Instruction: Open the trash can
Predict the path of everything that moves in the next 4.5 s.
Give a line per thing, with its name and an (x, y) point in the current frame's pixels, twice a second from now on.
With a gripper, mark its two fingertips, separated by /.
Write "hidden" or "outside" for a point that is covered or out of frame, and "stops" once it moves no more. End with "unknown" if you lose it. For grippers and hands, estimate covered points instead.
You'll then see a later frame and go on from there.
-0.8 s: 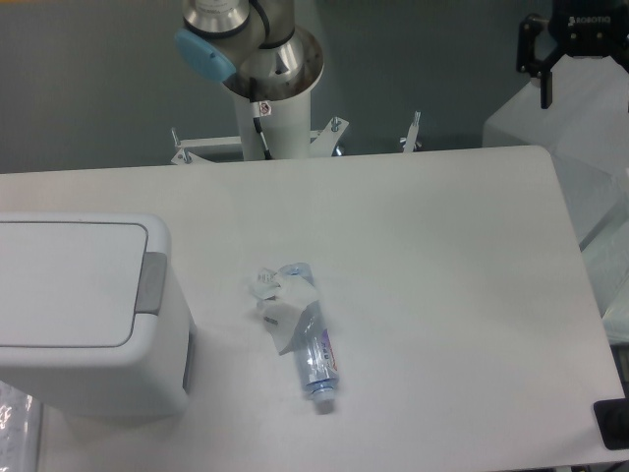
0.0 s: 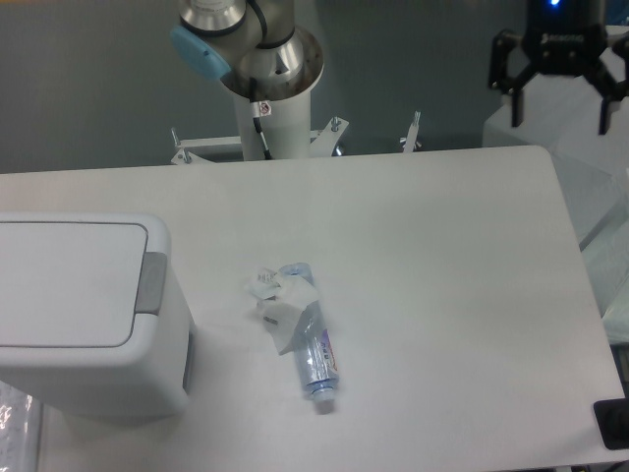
gripper: (612, 125)/(528, 120) (530, 175)/(444, 168) (411, 212)/(329, 203) (316, 256)/(236, 250) (273, 276)/(195, 270) (254, 286)/(177, 278) (246, 294)/(169, 285) (243, 297)/(167, 288) (238, 301)/(163, 292) (238, 304)/(163, 295)

